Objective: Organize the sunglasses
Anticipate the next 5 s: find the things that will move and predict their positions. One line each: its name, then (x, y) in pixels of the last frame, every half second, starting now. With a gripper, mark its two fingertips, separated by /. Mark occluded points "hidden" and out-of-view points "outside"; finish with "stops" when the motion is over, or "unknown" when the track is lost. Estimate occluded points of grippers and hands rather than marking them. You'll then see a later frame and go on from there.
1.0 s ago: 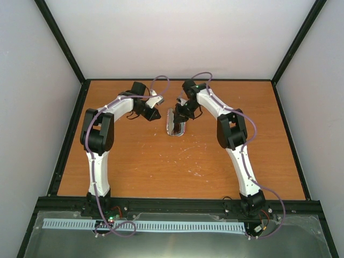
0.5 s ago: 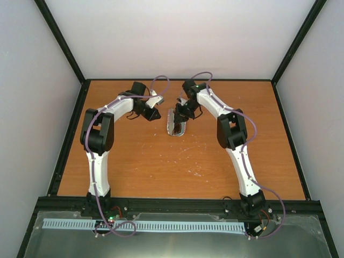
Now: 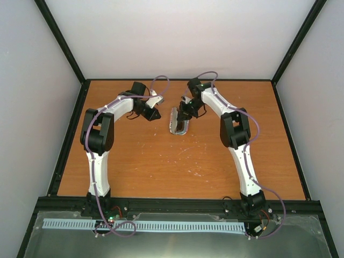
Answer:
robot's left gripper: (159, 117)/(160, 117) (159, 117)/(160, 117) (159, 117)/(160, 117) (159, 117)/(160, 117) (159, 117)/(160, 117) (160, 116)/(161, 116) (160, 118)/(161, 118) (169, 123)/(170, 123) (175, 120)/(175, 121) (162, 116)/(163, 117) (164, 125)/(164, 125)
robot's right gripper: (178, 120)/(178, 120) (179, 121)/(180, 121) (182, 122)/(183, 122) (181, 125)/(185, 127) (181, 122)/(186, 124) (194, 115)/(195, 115) (188, 126)/(189, 126) (186, 127)/(187, 127) (183, 128)/(184, 128) stops

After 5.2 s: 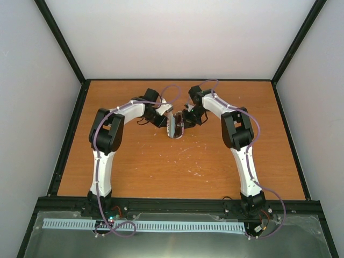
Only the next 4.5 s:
flag-patterned glasses case: (175, 124) (175, 122) (175, 121) (176, 121) (177, 122) (178, 123) (181, 127) (185, 128) (186, 129) (192, 134)
robot's left gripper: (167, 126)/(167, 126) (170, 121)/(170, 122) (171, 120)/(171, 120) (172, 120)/(172, 120) (172, 119)/(173, 120) (176, 122)/(176, 122) (180, 125)/(180, 125) (182, 125)/(183, 125) (184, 122)/(185, 122) (188, 128)/(188, 128)
robot's right gripper: (182, 128)/(183, 128) (183, 128)/(184, 128) (183, 128)/(184, 128) (183, 128)/(183, 128) (182, 128)/(183, 129) (181, 129)/(182, 130) (186, 132)/(189, 133) (195, 132)/(199, 133) (206, 129)/(211, 130) (207, 125)/(212, 126)

